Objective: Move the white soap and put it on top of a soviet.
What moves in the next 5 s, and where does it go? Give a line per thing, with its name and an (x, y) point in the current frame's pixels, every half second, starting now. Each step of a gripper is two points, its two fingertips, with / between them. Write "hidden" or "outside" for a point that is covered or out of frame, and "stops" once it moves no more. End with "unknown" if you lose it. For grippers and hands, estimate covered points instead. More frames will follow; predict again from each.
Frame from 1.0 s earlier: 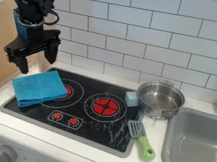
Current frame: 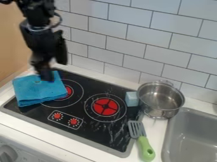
pale blue soap block: (132, 99) (132, 99) (132, 99) (132, 99) (132, 99) (132, 99) (132, 97) (129, 93) (126, 88) (113, 82) (92, 75)
black robot gripper: (50, 80)/(63, 64) (80, 89)/(93, 71) (103, 96)/(113, 78) (115, 104)/(120, 89) (123, 106)/(125, 90) (131, 106)/(131, 88) (133, 106)/(134, 90) (130, 100)/(132, 86) (127, 95)/(130, 82) (112, 89)/(117, 76) (90, 81)/(97, 68)

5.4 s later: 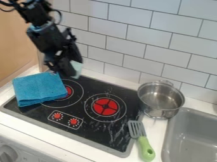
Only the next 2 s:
pale blue soap block: (75, 69) (47, 63) (27, 63) (27, 69) (32, 76)
black robot gripper: (72, 75)/(80, 63) (42, 70)/(52, 57) (22, 70)/(33, 58) (23, 76)/(33, 65) (29, 82)/(37, 70)

